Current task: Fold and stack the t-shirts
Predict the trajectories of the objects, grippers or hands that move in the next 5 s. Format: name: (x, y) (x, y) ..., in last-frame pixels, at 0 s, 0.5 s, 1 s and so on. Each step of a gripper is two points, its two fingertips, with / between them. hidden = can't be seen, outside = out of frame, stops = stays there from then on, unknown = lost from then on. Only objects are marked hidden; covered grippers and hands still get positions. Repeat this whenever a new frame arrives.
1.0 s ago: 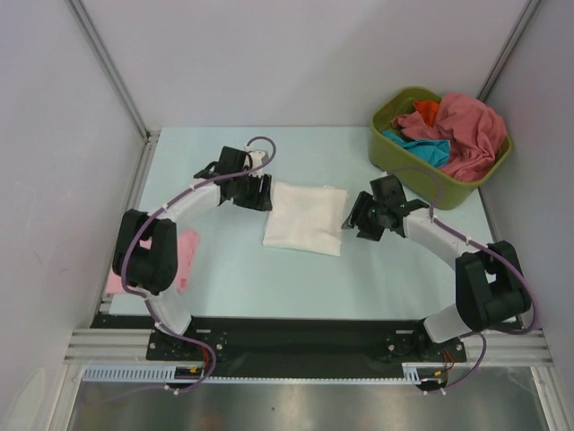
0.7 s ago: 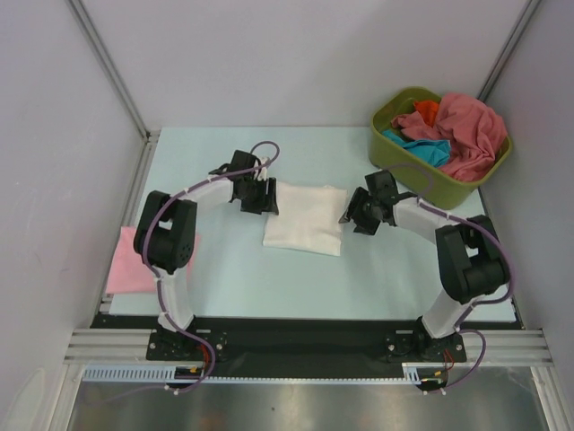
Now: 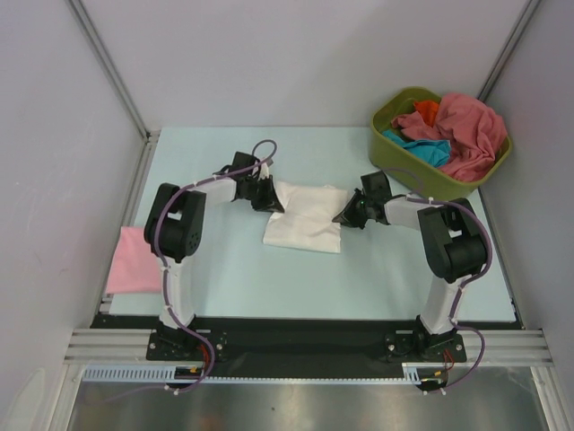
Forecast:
folded white t-shirt: (305, 217) (269, 242) (245, 255) (220, 261) (181, 268) (156, 267) (138, 266) stops
robot's left gripper: (283, 211)/(283, 211) (248, 230)/(248, 230) (221, 241)/(221, 241) (195, 244)/(195, 244) (151, 247)/(151, 247) (116, 254)/(116, 254) (104, 253)/(104, 253) (85, 261)/(107, 259) (90, 251)/(95, 251) (108, 263)/(108, 263) (89, 225)/(124, 227)
robot's right gripper: (335, 221)/(335, 221) (301, 244)/(301, 244) (274, 256)/(287, 263) (296, 244)/(313, 253) (305, 245)/(323, 253) (312, 240)/(330, 248) (314, 239)/(332, 247) (311, 237)/(329, 245) (311, 237)/(329, 245) (311, 235)/(329, 243) (317, 225)/(336, 232)

